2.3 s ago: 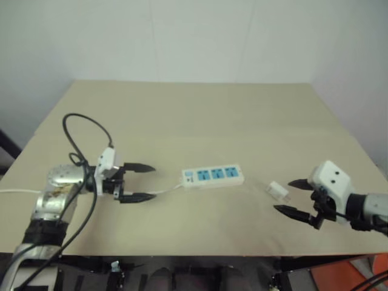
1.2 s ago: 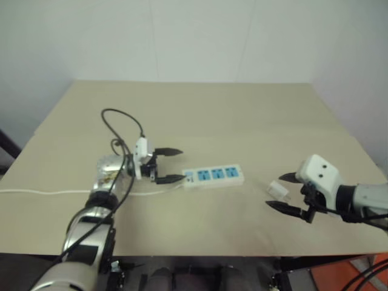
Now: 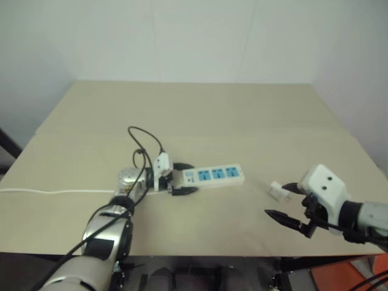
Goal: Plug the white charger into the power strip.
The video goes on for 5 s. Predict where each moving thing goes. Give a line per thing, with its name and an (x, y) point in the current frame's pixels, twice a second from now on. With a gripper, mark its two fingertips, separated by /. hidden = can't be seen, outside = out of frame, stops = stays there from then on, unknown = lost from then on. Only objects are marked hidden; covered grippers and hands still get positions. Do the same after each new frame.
white power strip: (213, 176) (215, 180) (218, 184) (218, 185) (218, 185) (218, 185) (218, 188) (219, 191) stops
white charger: (278, 192) (279, 192) (281, 193) (281, 193) (281, 193) (281, 193) (254, 175) (217, 159) (212, 165) (207, 172) (206, 176)
left gripper: (195, 167)/(199, 189) (196, 170)/(200, 191) (197, 173)/(201, 194) (197, 173)/(201, 195) (197, 173)/(201, 195) (196, 174)/(201, 195) (197, 176)/(201, 198) (198, 178)/(200, 200) stops
right gripper: (281, 187)/(264, 210) (279, 176)/(262, 198) (277, 165)/(259, 185) (280, 169)/(263, 188) (281, 176)/(265, 194) (278, 182)/(267, 194) (248, 165)/(241, 173) (211, 148)/(206, 156) (206, 155)/(202, 162) (202, 162)/(198, 169) (201, 166)/(197, 174)

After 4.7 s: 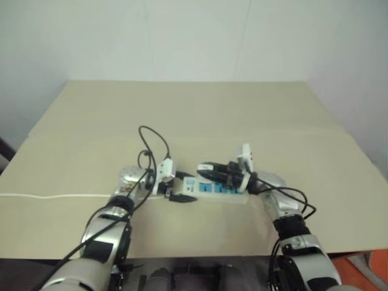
right gripper: (200, 164)/(196, 172) (201, 168)/(198, 176) (200, 170)/(198, 179) (198, 171)/(195, 180) (198, 170)/(194, 182) (201, 168)/(197, 190) (212, 167)/(208, 187) (208, 156)/(203, 179) (204, 162)/(198, 182) (204, 168)/(199, 181) (203, 170)/(199, 180)

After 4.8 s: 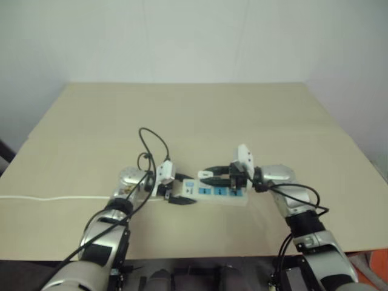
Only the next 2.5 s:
left gripper: (194, 179)/(196, 202) (193, 179)/(196, 202) (192, 179)/(195, 201) (193, 179)/(196, 201) (197, 178)/(198, 201) (157, 173)/(153, 201)
right gripper: (204, 170)/(199, 180) (202, 170)/(198, 181) (201, 170)/(197, 181) (201, 167)/(197, 190) (201, 167)/(198, 191) (250, 159)/(247, 187)

